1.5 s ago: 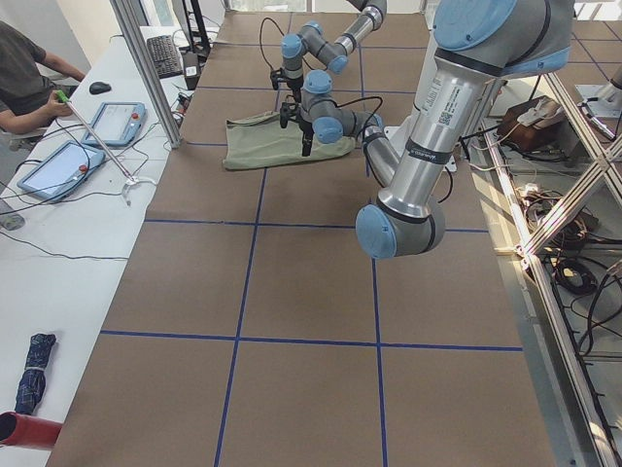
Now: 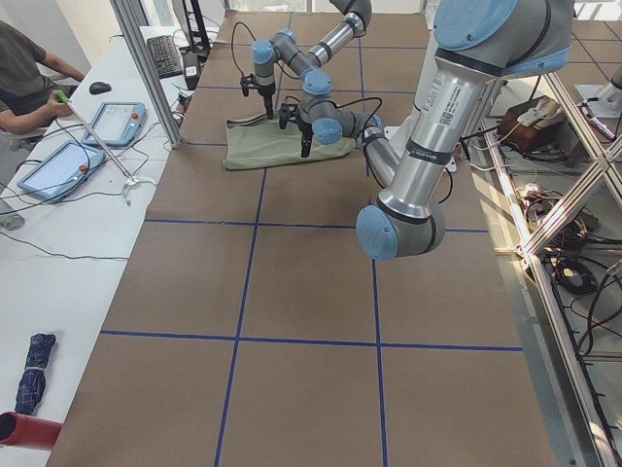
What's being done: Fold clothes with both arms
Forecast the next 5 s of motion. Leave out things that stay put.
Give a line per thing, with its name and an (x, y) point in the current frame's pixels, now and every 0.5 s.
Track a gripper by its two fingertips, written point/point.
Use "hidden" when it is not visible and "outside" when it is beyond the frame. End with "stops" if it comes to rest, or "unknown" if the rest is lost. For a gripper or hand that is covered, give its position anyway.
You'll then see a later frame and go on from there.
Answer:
robot's left gripper: (304, 157)/(306, 137) (304, 157)/(306, 137) (303, 155)/(305, 135) (302, 154)/(304, 134) (333, 151)/(327, 131) (346, 149)/(334, 134) (349, 152)/(337, 138) (354, 152)/(344, 141) (342, 149)/(341, 147) (344, 151)/(344, 150) (356, 145)/(355, 144)
robot's right gripper: (271, 118)/(268, 104) (268, 118)/(266, 103) (261, 112)/(260, 97) (257, 108)/(255, 94) (273, 92)/(271, 80) (281, 85)/(280, 74) (282, 85)/(280, 74) (282, 85)/(281, 74) (283, 86)/(282, 75) (289, 93)/(289, 82) (312, 104)/(317, 94)

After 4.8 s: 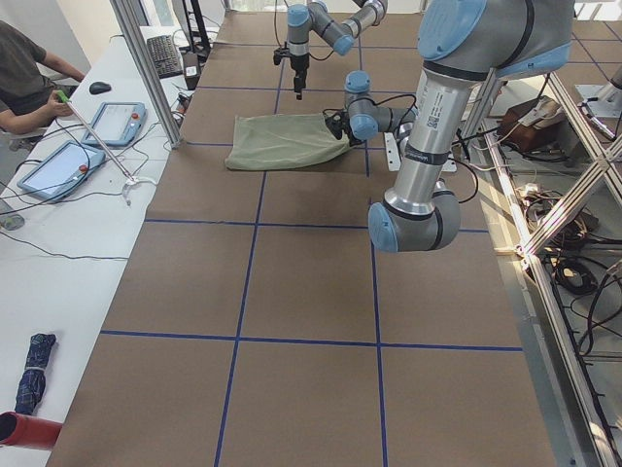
olive green garment: (289, 142) (291, 142) (292, 143) (294, 143) (294, 143) (295, 143) (296, 143) (298, 143) (301, 143) stops
robot's left gripper: (352, 146)/(351, 145) (359, 146)/(358, 145) (360, 147)/(359, 146) (360, 147)/(359, 146) (360, 147)/(359, 146) (361, 147)/(360, 146) (362, 147)/(361, 146) (362, 146)/(362, 145) (365, 143)/(364, 142) (374, 140)/(373, 139) (350, 143)/(350, 142)
robot's right gripper: (300, 100)/(304, 89) (329, 113)/(338, 103) (348, 124)/(358, 113) (355, 128)/(365, 117) (357, 129)/(365, 120) (356, 129)/(363, 121) (354, 127)/(358, 122) (355, 124)/(355, 124) (360, 116)/(360, 116) (368, 104)/(369, 104) (352, 104)/(353, 103)

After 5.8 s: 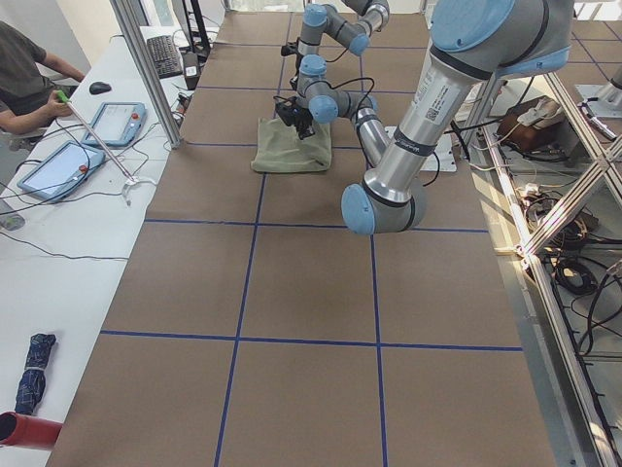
robot's left gripper: (300, 140)/(300, 139) (274, 143)/(273, 142) (264, 152)/(256, 138) (253, 155)/(245, 137) (242, 175)/(241, 154) (222, 221)/(232, 201) (214, 289)/(236, 267) (226, 327)/(248, 299) (236, 350)/(252, 317) (245, 353)/(256, 318) (245, 353)/(256, 318)
robot's right gripper: (299, 100)/(300, 100) (272, 108)/(273, 108) (259, 114)/(267, 111) (250, 107)/(266, 102) (258, 87)/(270, 79) (284, 43)/(288, 33) (306, 8)/outside outside (319, 1)/outside outside outside

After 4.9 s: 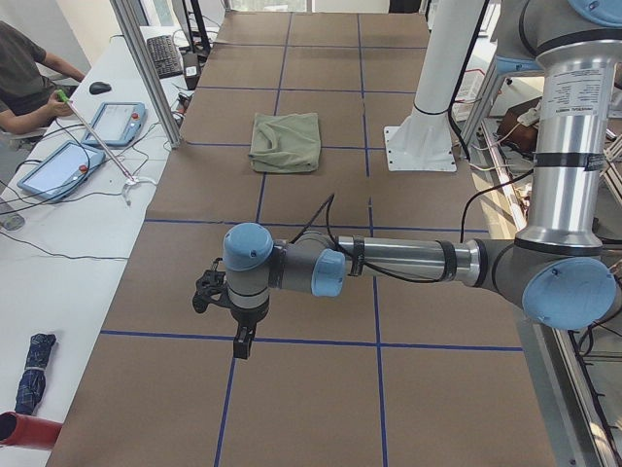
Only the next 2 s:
robot's right gripper: outside outside (319, 4)/outside stops

